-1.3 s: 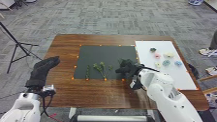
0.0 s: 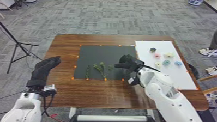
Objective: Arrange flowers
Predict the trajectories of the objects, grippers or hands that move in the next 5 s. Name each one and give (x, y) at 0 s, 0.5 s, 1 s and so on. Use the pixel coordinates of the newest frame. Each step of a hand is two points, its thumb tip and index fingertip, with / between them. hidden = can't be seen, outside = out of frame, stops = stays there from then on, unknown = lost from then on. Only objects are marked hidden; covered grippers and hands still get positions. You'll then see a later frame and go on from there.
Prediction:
left hand: (60, 61)/(60, 57) (61, 61)/(60, 57) (61, 62)/(61, 57) (61, 62)/(61, 57) (61, 62)/(61, 57) (61, 62)/(61, 57) (61, 63)/(61, 58) (61, 63)/(61, 58) (56, 67)/(55, 61) (47, 75)/(46, 67) (44, 76)/(42, 68)
right hand: (114, 66)/(120, 61) (114, 67)/(120, 62) (114, 68)/(119, 63) (117, 68)/(122, 63) (133, 66)/(138, 60) (149, 63)/(153, 57) (157, 63)/(162, 57) (154, 66)/(159, 60) (149, 65)/(154, 60) (144, 61)/(147, 58) (127, 64)/(129, 62)

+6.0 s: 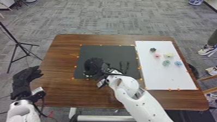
white flower: (87, 75) (80, 78) hidden hidden hidden hidden hidden (81, 70) stops
left hand: (43, 75)/(39, 66) (41, 72)/(38, 63) (43, 70)/(40, 61) (45, 68)/(44, 59) (47, 66)/(46, 58) (48, 66)/(46, 57) stops
right hand: (84, 73)/(86, 71) (78, 77)/(78, 74) (77, 75)/(76, 72) (76, 72)/(76, 68) (77, 71)/(76, 67) (78, 71)/(77, 66) (78, 71)/(78, 66) (79, 71)/(79, 65) (80, 71)/(80, 62) (84, 71)/(82, 62) (82, 71)/(81, 61)

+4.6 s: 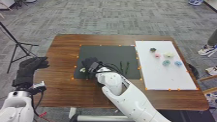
left hand: (49, 66)/(47, 57) (49, 66)/(48, 57) (49, 66)/(48, 58) (49, 66)/(48, 58) (48, 67)/(47, 58) (47, 67)/(45, 59) (47, 69)/(45, 60) (48, 70)/(46, 62) (49, 71)/(47, 62) stops
right hand: (85, 72)/(82, 63) (82, 71)/(81, 61) (79, 70)/(80, 60) (76, 70)/(80, 58) (77, 61)/(82, 53) (99, 58)/(102, 52) (131, 58)/(135, 52) (158, 57)/(162, 51) (161, 64)/(165, 58) stops

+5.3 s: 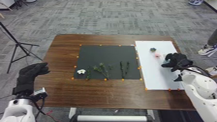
teal flower: (166, 63) hidden hidden hidden (103, 60) (93, 57) (90, 60) (89, 61) (90, 61) (89, 62) (88, 63)
left hand: (49, 71)/(47, 63) (49, 71)/(47, 63) (49, 71)/(47, 63) (47, 70)/(45, 62) (47, 67)/(45, 59) (49, 66)/(47, 58) (51, 66)/(50, 58) (53, 66)/(52, 58) stops
right hand: (161, 66)/(165, 59) (160, 62)/(163, 57) (159, 58)/(161, 55) (139, 52)/(140, 49) (101, 59)/(101, 56) (90, 56)/(89, 52) (87, 59)/(86, 55) (87, 61)/(86, 56) (87, 60)/(87, 55) (86, 62)/(86, 56) (84, 63)/(85, 56)

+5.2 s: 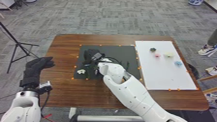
left hand: (54, 65)/(53, 57) (53, 66)/(52, 58) (52, 66)/(50, 59) (51, 67)/(49, 60) (51, 68)/(50, 61) (52, 69)/(50, 61) (53, 69)/(51, 62) (53, 69)/(51, 62) (53, 70)/(51, 62) (54, 70)/(52, 63) (55, 71)/(53, 63)
right hand: (83, 63)/(85, 56) (92, 61)/(95, 55) (101, 59)/(105, 55) (107, 59)/(112, 56) (105, 67)/(109, 64) (103, 73)/(105, 69) (102, 71)/(106, 68) (122, 57)/(124, 53) (160, 54)/(165, 50) (176, 62)/(183, 59) (175, 63)/(182, 60)

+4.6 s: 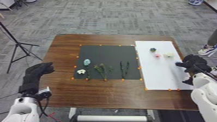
blue flower: (178, 63) (178, 63) (178, 63) (178, 62) (170, 62) (157, 60) (140, 58) (119, 57) (106, 58) (101, 58) (101, 60)
left hand: (54, 70)/(53, 63) (55, 71)/(53, 63) (56, 71)/(54, 64) (55, 72)/(54, 64) (55, 72)/(53, 64) (55, 71)/(53, 64) (55, 71)/(53, 64) (56, 71)/(54, 63) (57, 70)/(55, 63) (58, 69)/(56, 62) (59, 69)/(57, 62)
right hand: (176, 64)/(183, 61) (175, 63)/(182, 59) (177, 64)/(182, 61) (176, 64)/(179, 61) (168, 64)/(170, 61) (157, 62)/(158, 58) (140, 60)/(140, 55) (120, 59)/(119, 54) (108, 60)/(106, 55) (102, 60)/(101, 56) (102, 62)/(100, 57)

